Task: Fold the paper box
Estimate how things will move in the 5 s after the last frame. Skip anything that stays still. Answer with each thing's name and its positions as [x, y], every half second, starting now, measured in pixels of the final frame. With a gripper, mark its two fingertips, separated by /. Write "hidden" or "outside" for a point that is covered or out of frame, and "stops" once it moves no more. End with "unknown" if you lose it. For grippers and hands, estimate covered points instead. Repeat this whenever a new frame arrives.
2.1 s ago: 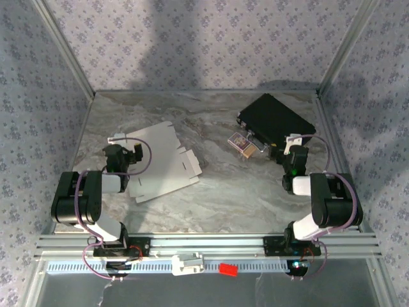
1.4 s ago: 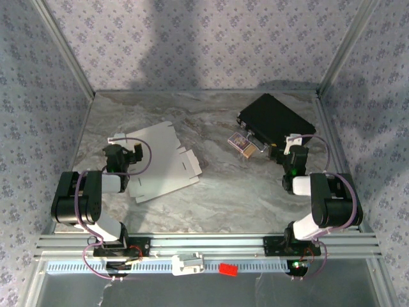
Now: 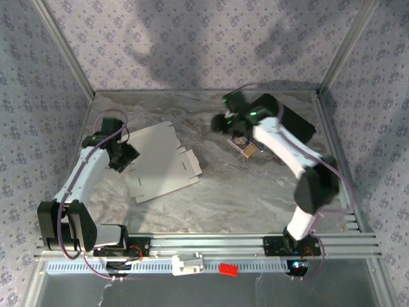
white cardboard box blank: [159, 162] [159, 162] [159, 162] [155, 156] [151, 148] [153, 142] [159, 137] [160, 136] [160, 135] [167, 125] [194, 126]
robot's left gripper: [126, 165]/[135, 157] [128, 181]/[136, 172] [127, 183]/[135, 175] [122, 186]/[130, 178] [130, 178]/[130, 178] [139, 155]/[139, 154] [146, 155]/[146, 155] [148, 156]/[148, 156] [148, 156]/[148, 156] [147, 151]/[150, 138] [157, 106]/[165, 105]
robot's right gripper: [216, 126]/[228, 128] [197, 157]/[205, 157] [192, 163]/[200, 164] [191, 163]/[199, 165] [193, 160]/[202, 163] [198, 127]/[206, 136] [188, 145]/[193, 153] [186, 144]/[188, 148] [185, 142]/[187, 144] [188, 125]/[188, 125] [218, 117]/[219, 117]

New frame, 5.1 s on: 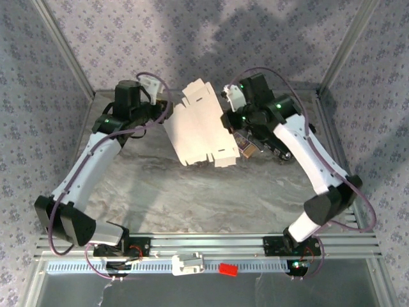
white cardboard box blank: [201, 127] [215, 130] [216, 131] [217, 132] [217, 126] [207, 131] [194, 157] [195, 165] stops
robot's left gripper: [163, 103]/[171, 105] [181, 92]/[185, 100] [190, 99]/[194, 109] [195, 100]/[197, 106] [195, 108]/[196, 108] [170, 122]/[171, 122] [160, 154]/[160, 154] stops
robot's right gripper: [223, 121]/[224, 121] [239, 128]/[239, 128] [239, 128]/[240, 128] [239, 128]/[239, 127] [238, 121]/[246, 113] [264, 91]/[275, 100] [205, 114]/[212, 127] [193, 124]/[198, 136] [193, 125]/[195, 130] [193, 125]/[196, 133] [195, 129]/[197, 132]

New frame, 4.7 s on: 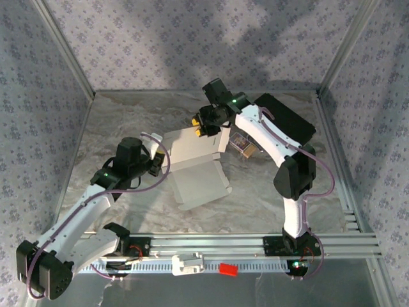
robot's left gripper: [162, 154]/[163, 154] [163, 153]/[163, 153] [163, 154]/[164, 154] [163, 154]/[164, 154] [154, 151]/[167, 154] [153, 133]/[162, 127] [161, 139]/[168, 132] [165, 135]/[173, 128] [166, 133]/[173, 126] [166, 137]/[173, 130] [172, 137]/[178, 130]
robot's right gripper: [195, 126]/[197, 132] [195, 129]/[197, 132] [196, 131]/[198, 136] [197, 134]/[197, 135] [194, 135]/[195, 135] [192, 132]/[192, 132] [191, 131]/[191, 131] [192, 128]/[192, 128] stops

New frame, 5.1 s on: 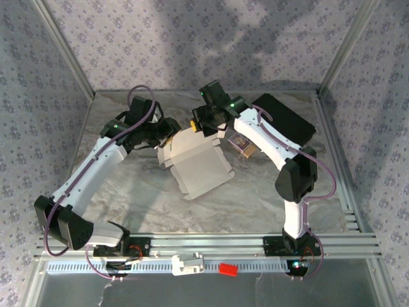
white cardboard box blank: [196, 160] [199, 157] [201, 158] [197, 159] [197, 159] [196, 157] [199, 157] [197, 150] [196, 146] [197, 144] [197, 148]
robot's left gripper: [172, 137]/[179, 130] [173, 138]/[180, 131] [176, 136]/[182, 127] [158, 135]/[164, 126] [169, 140]/[176, 132] [176, 135]/[183, 127] [138, 139]/[140, 134] [158, 152]/[158, 152] [162, 142]/[162, 141] [168, 142]/[168, 140] [172, 144]/[174, 140]
robot's right gripper: [194, 127]/[194, 127] [194, 126]/[194, 127] [196, 127]/[196, 128] [195, 126]/[195, 127] [194, 126]/[194, 127] [194, 126]/[194, 126] [202, 124]/[202, 124] [206, 117]/[206, 117] [204, 115]/[204, 115] [204, 113]/[204, 113] [201, 116]/[201, 117]

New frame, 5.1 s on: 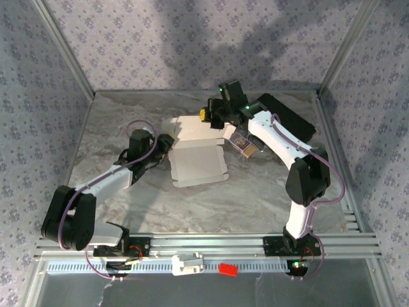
white cardboard box blank: [197, 149] [200, 152] [198, 154] [197, 156] [195, 159] [200, 159] [202, 159] [203, 158] [202, 157] [201, 156] [200, 154]
robot's left gripper: [172, 143]/[174, 140] [175, 148]/[179, 143] [144, 153]/[150, 147] [140, 167]/[143, 165] [151, 160]/[155, 159] [158, 159]/[164, 158] [162, 158]/[169, 157] [162, 159]/[169, 159] stops
robot's right gripper: [201, 116]/[201, 117] [199, 119]/[199, 120] [188, 129]/[188, 130] [185, 134]/[185, 134] [183, 134]/[183, 134] [183, 132]/[183, 133] stops

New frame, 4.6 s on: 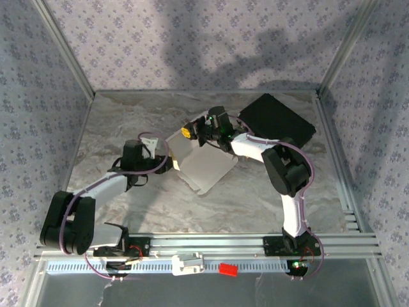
white cardboard box blank: [201, 155] [199, 154] [199, 153] [199, 153] [199, 154] [197, 154] [196, 154] [195, 154] [192, 156] [191, 154] [189, 158]
robot's left gripper: [166, 160]/[173, 160] [165, 158]/[172, 159] [167, 159]/[174, 160] [167, 159]/[175, 160] [167, 158]/[176, 159] [166, 158]/[174, 158] [167, 155]/[171, 155] [166, 155]/[168, 155] [164, 156]/[165, 155] [159, 156]/[160, 155] [157, 162]/[158, 162]
robot's right gripper: [182, 130]/[182, 130] [182, 130]/[182, 131] [182, 133]/[182, 134] [184, 136]/[184, 136] [185, 137]/[185, 138] [184, 138]/[184, 139] [183, 137]/[183, 137] [182, 136]/[182, 136] [181, 136]/[181, 141] [203, 123]/[207, 134] [204, 110]/[212, 118]

